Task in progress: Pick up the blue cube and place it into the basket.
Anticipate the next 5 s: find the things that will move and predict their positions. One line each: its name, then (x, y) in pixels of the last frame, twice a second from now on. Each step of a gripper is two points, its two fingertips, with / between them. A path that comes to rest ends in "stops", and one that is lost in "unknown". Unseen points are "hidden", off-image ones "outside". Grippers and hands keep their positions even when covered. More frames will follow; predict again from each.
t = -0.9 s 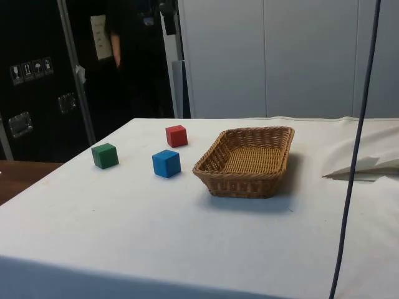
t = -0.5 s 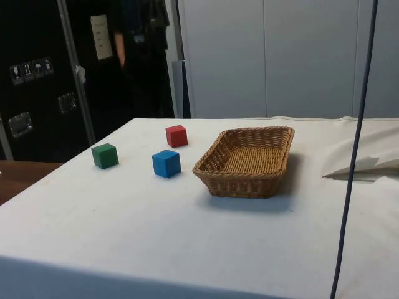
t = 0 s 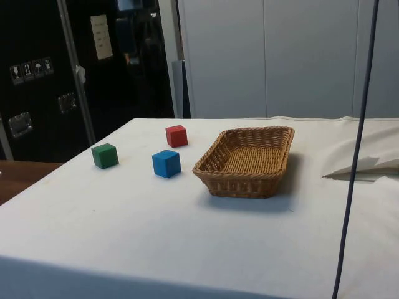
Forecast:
blue cube: (166, 163) (166, 163) (166, 163) (166, 163) (166, 163) (166, 163) (166, 163) (166, 158) (166, 149) (164, 136) (168, 115)
black robot gripper: (137, 82)/(160, 69) (143, 94)/(166, 79) (149, 108)/(171, 93) (152, 126)/(173, 111) (156, 143)/(177, 128) (155, 153)/(177, 137) (155, 162)/(178, 147) (157, 161)/(177, 147) (158, 153)/(174, 139) (158, 141)/(172, 127) (162, 120)/(176, 106)

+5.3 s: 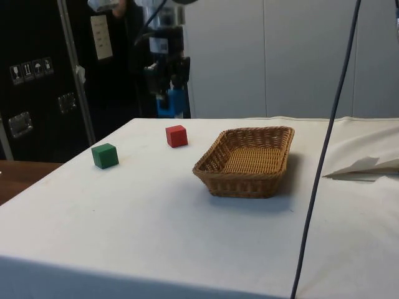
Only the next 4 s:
blue cube: (171, 102) (186, 101) (202, 102) (222, 103) (240, 114) (248, 132) (249, 150) (250, 155) (250, 156)
black robot gripper: (165, 107)/(178, 94) (181, 105)/(193, 93) (197, 106)/(208, 93) (217, 108)/(227, 95) (237, 120)/(245, 105) (244, 138)/(252, 123) (245, 155)/(253, 140) (243, 158)/(254, 143) (238, 150)/(252, 135)

